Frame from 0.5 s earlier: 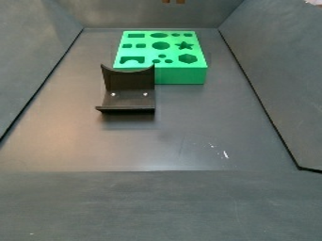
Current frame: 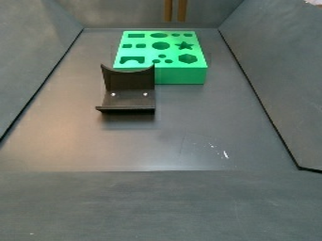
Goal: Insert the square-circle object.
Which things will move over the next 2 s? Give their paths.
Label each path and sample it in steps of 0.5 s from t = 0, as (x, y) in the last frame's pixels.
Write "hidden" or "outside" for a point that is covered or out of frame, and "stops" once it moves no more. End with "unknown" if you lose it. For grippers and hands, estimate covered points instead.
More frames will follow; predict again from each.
brown two-pronged square-circle peg: (176, 8) (181, 11) (184, 13) stops

